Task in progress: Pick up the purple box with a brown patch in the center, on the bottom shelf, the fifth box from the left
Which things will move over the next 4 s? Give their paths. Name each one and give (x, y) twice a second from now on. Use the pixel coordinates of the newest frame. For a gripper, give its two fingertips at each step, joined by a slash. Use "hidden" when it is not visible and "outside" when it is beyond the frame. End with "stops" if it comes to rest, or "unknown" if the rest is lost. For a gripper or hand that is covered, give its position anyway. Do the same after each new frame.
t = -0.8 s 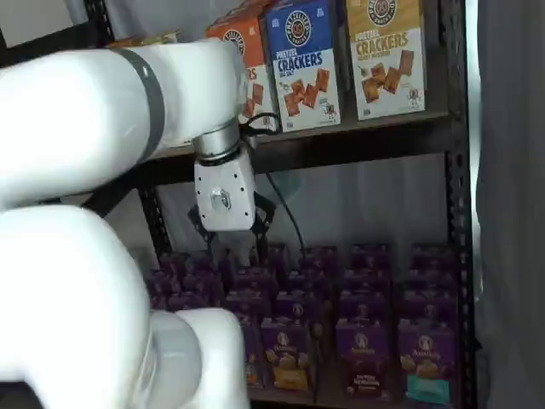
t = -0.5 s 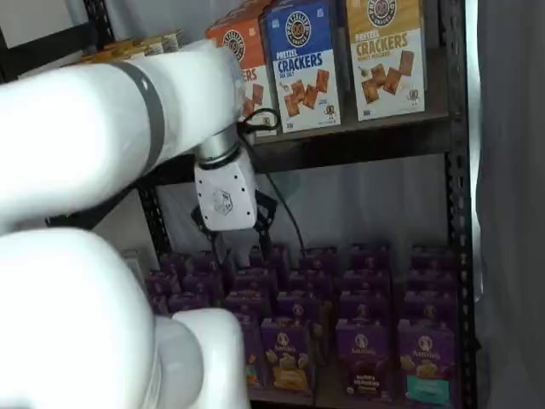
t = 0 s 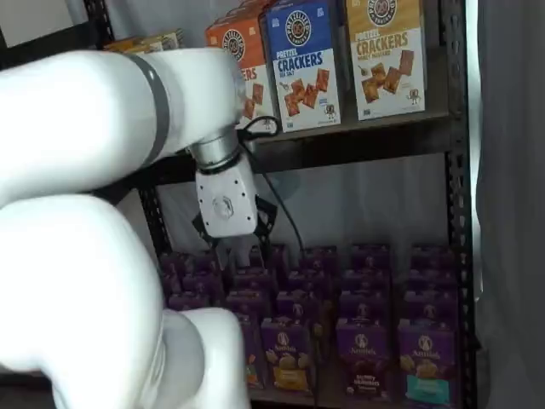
gripper: (225, 262)/(266, 258) (231, 286)/(270, 283) (236, 311)/(274, 307) (256, 318)/(292, 316) (281, 327)/(316, 326) (298, 331)/(331, 329) (312, 331)/(345, 330) (324, 328)/(357, 327) (332, 321)/(363, 319)

